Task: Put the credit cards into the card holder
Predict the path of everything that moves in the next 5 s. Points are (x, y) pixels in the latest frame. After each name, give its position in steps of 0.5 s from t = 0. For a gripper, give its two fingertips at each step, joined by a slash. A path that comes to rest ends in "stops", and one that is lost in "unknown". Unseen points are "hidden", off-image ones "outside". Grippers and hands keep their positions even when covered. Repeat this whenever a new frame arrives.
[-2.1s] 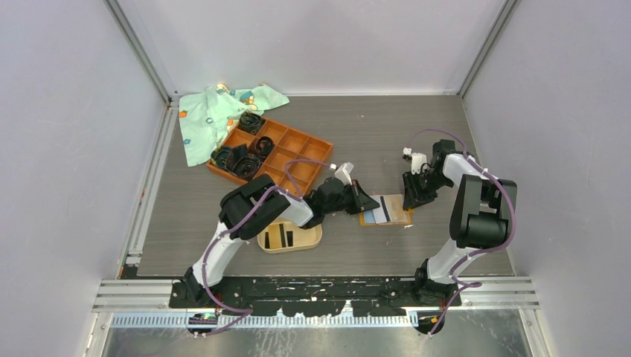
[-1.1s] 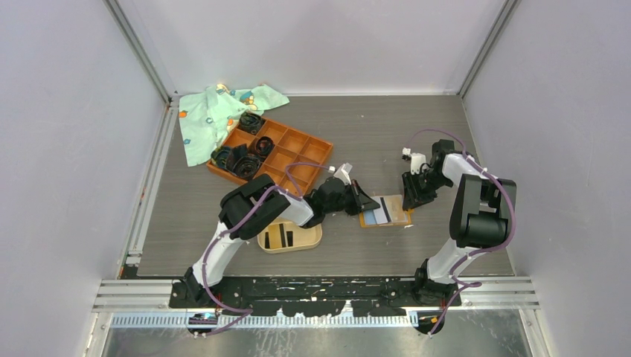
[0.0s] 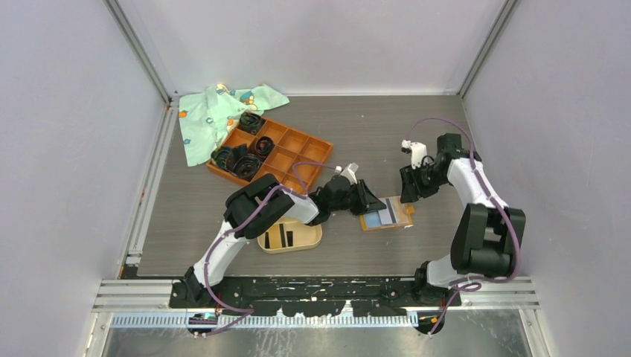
robot's right gripper: (401, 201)/(411, 197) (371, 224)/(371, 224) (374, 223)/(374, 223) (380, 221)/(380, 221) (391, 217)/(391, 216) (392, 213)/(393, 211) (398, 200)/(401, 198) (403, 195)/(406, 194) (408, 191)/(411, 190) (407, 198)/(409, 198) (405, 204)/(407, 204)

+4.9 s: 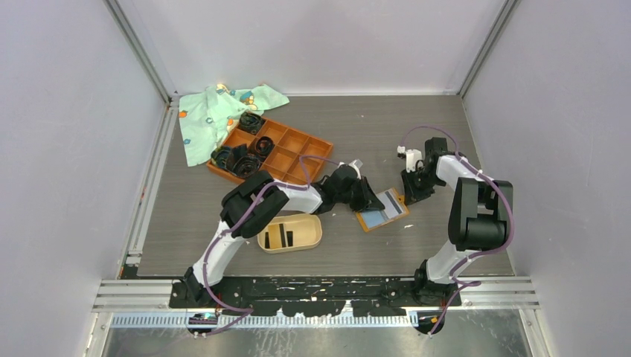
orange card holder: (382, 210) (375, 208) (371, 208) stops
silver card with black stripe: (389, 205) (383, 205) stops
robot's left gripper: (382, 208)/(384, 207) (374, 206)/(379, 204) (369, 206)/(374, 205) (365, 204)/(367, 203) (366, 201)/(366, 201) (364, 206)/(364, 206) (368, 205)/(369, 205) (358, 194)/(365, 196) (327, 195)/(344, 195) (334, 208)/(347, 205) (340, 211)/(352, 207)
robot's right gripper: (405, 204)/(407, 203) (408, 197)/(411, 197) (405, 199)/(408, 199) (403, 201)/(406, 200) (402, 204)/(404, 204) (400, 205)/(402, 205) (397, 207)/(399, 206) (399, 198)/(403, 197) (379, 205)/(389, 198) (385, 208)/(395, 203) (390, 207)/(397, 204)

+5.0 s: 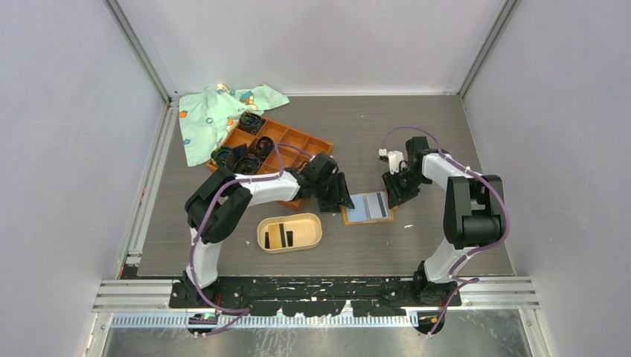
orange card holder: (368, 208) (373, 207) (378, 200) (379, 200) (380, 199) (380, 200) (380, 201) (378, 203) (378, 205) stops
robot's left gripper: (341, 211)/(353, 207) (351, 209)/(358, 206) (363, 200)/(369, 196) (364, 200)/(372, 196) (367, 201)/(375, 196) (369, 201)/(377, 196) (368, 202)/(376, 197) (369, 198)/(377, 193) (368, 200)/(375, 195) (373, 203)/(379, 201) (369, 207)/(379, 205)

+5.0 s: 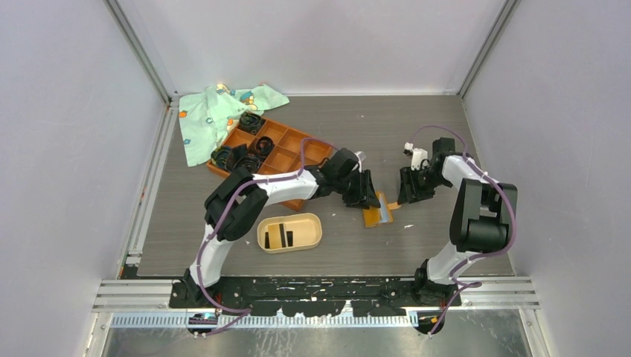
robot's right gripper: (398, 203)/(408, 201) (394, 199)/(403, 198) (384, 204)/(396, 201) (394, 205)/(403, 201) (398, 203)/(405, 201) (399, 202)/(400, 202) (395, 194)/(396, 194) (377, 194)/(378, 194) (379, 196)/(384, 194) (378, 193)/(384, 183) (381, 200)/(383, 188)

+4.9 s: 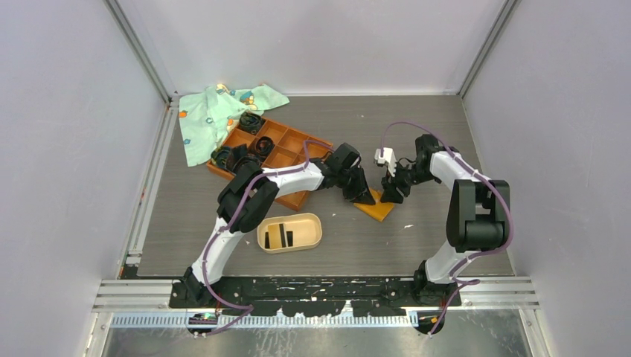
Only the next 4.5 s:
robot's right gripper: (381, 200)/(383, 188) (380, 195)/(381, 190) (382, 189)/(382, 189) (381, 196)/(381, 196) (377, 201)/(377, 201) stops

